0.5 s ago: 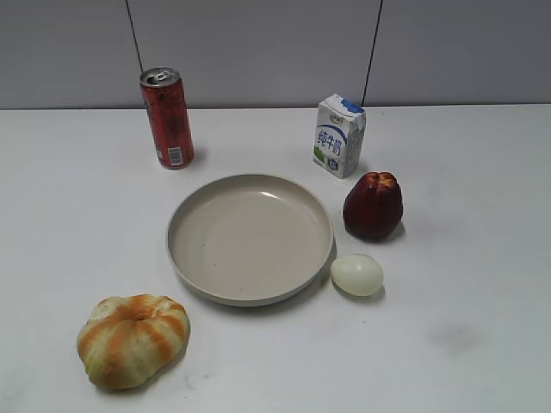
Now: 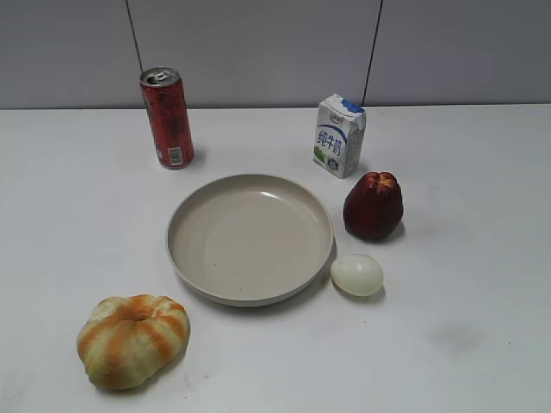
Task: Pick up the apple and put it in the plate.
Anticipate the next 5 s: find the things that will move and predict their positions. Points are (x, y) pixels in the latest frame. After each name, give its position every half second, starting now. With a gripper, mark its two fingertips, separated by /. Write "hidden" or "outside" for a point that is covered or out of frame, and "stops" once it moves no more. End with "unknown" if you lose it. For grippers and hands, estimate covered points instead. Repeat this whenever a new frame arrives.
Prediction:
dark red apple: (373, 206) (373, 206) (373, 206) (373, 206) (371, 201) (359, 172) (278, 186) (253, 230) stops
robot's right gripper: outside outside outside (363, 181)/(413, 169) (352, 204)/(394, 192) (339, 168)/(382, 160) (257, 178)/(300, 165) (228, 232)/(273, 212) (249, 160)/(301, 145) (477, 175)/(544, 167) outside

